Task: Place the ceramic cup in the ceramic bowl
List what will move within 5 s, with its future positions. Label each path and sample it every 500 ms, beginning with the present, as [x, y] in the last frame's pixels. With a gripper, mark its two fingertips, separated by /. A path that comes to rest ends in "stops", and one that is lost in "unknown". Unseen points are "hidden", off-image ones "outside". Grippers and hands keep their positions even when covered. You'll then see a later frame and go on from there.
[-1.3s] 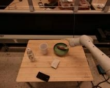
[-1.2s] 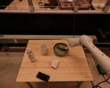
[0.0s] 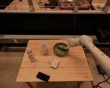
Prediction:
robot's right gripper: [65, 47]/[64, 39] [65, 47]/[64, 39] [65, 47]/[64, 39] [65, 47]/[64, 39] [64, 46]/[61, 38] [61, 44]/[57, 37] [58, 45]/[53, 39] [51, 42]/[44, 39] [51, 45]/[44, 44] [50, 45]/[43, 45] [48, 47]/[42, 47]

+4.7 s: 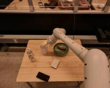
white ceramic cup: [44, 49] [43, 50] [45, 46] [51, 43] [58, 42] [61, 43] [61, 45] [61, 46] [61, 47] [62, 48] [63, 48]
robot's right gripper: [49, 46]/[42, 46] [47, 48]/[44, 47] [49, 45]/[47, 44] [58, 43]/[56, 42] [64, 43]/[62, 42] [66, 44]/[65, 43] [66, 45]/[65, 44] [65, 46]/[64, 45] [67, 48]/[63, 45] [70, 48]/[61, 44] [70, 48]/[62, 43]

